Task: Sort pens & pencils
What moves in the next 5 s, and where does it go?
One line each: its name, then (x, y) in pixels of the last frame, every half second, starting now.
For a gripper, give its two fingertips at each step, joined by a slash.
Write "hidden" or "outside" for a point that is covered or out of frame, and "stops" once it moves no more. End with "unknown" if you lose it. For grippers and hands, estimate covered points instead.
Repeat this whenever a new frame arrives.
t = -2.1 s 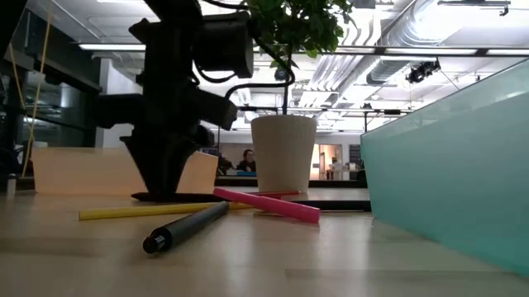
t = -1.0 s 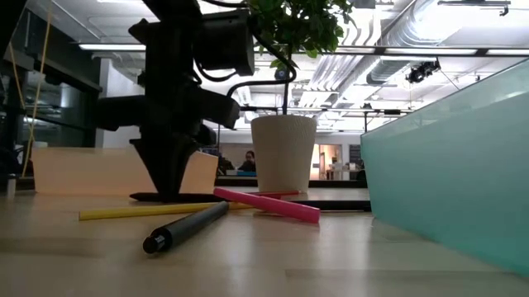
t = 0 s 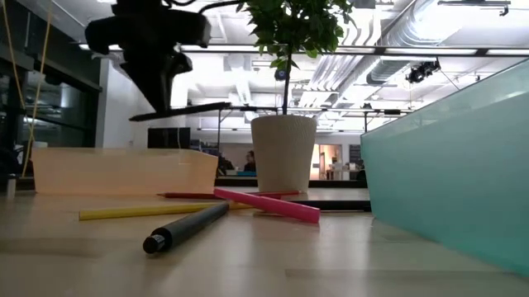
black pen: (181, 111) (164, 123) (147, 135) hidden hidden hidden hidden hidden hidden hidden hidden
robot's left gripper: (166, 117)/(165, 117) (156, 118)/(155, 118) (135, 136)/(134, 135) (142, 133)/(139, 133) (152, 117)/(148, 115) (185, 68)/(181, 63) (204, 107)/(193, 97) (218, 125)/(209, 120) (218, 141)/(207, 138) (238, 154)/(228, 152) (221, 179)/(209, 179)

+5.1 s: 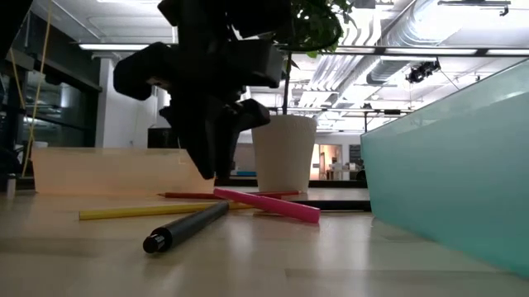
pink pen: (267, 205) (267, 205) (267, 205) (267, 205) (267, 205) (268, 205) (268, 204) (268, 202) (267, 200) (257, 175) (245, 143)
yellow pencil: (171, 210) (171, 210) (171, 210) (171, 210) (171, 210) (171, 210) (170, 210) (167, 210) (163, 210) stops
robot's left gripper: (223, 180)/(210, 180) (230, 179)/(218, 180) (228, 187)/(217, 188) (230, 187)/(219, 188) (219, 188)/(206, 189) (225, 199)/(213, 201) (226, 199)/(214, 200) (222, 199)/(216, 200) (213, 200)/(209, 200) (217, 168)/(213, 168) (206, 147)/(203, 147)

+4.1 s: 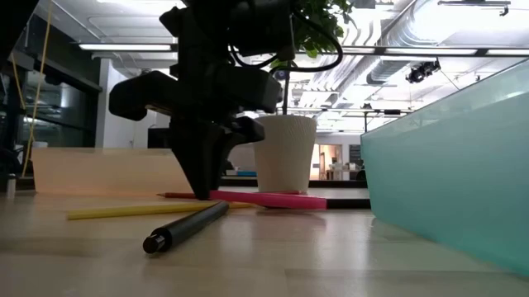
pink pen: (267, 200) (255, 168) (243, 137) (232, 106) (198, 110) (158, 124) (157, 126) hidden hidden hidden hidden
robot's left gripper: (208, 200)/(203, 200) (214, 161)/(211, 161) (205, 140)/(203, 140) (193, 109)/(192, 109) (161, 110)/(159, 110) (121, 122)/(120, 122) (120, 125)/(119, 125) (129, 124)/(125, 123) (147, 83)/(140, 77) (115, 50)/(107, 40) (100, 34)/(91, 23)

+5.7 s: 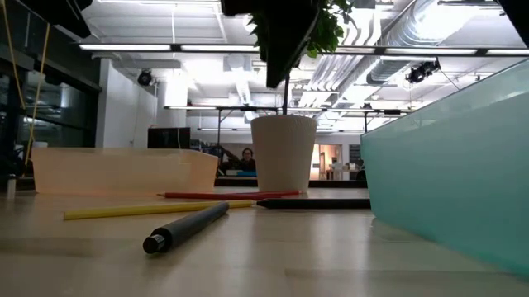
black pen: (317, 204) (317, 204) (317, 204) (317, 204) (317, 204) (317, 204) (317, 203) (316, 199) (308, 173) (283, 126) (249, 59)
robot's left gripper: (88, 34)/(77, 24) (87, 38)/(75, 28) (85, 40)/(74, 32) (85, 41)/(74, 32) (84, 43)/(73, 35) (86, 43)/(75, 35) stops
robot's right gripper: (272, 80)/(272, 86) (282, 141)/(281, 144) (296, 179)/(295, 180) (289, 185)/(289, 185) (306, 203)/(304, 202) (303, 205)/(302, 204) (302, 205)/(301, 204) (301, 204)/(300, 203) (285, 172)/(286, 172) (259, 125)/(260, 126) (229, 43)/(231, 45)

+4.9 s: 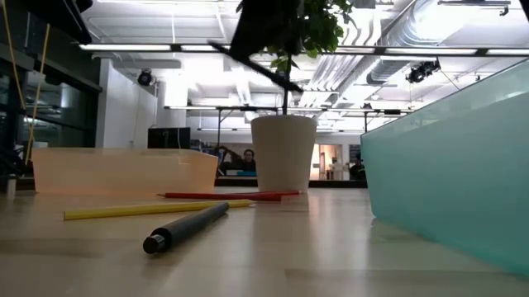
black pen: (255, 67) (223, 26) hidden hidden hidden hidden hidden hidden hidden hidden hidden
robot's left gripper: (88, 41)/(78, 33) (97, 38)/(89, 30) (123, 11)/outside outside outside outside outside outside outside outside outside
robot's right gripper: (234, 59)/(235, 61) (210, 16)/(211, 19) outside outside outside outside outside outside outside outside outside

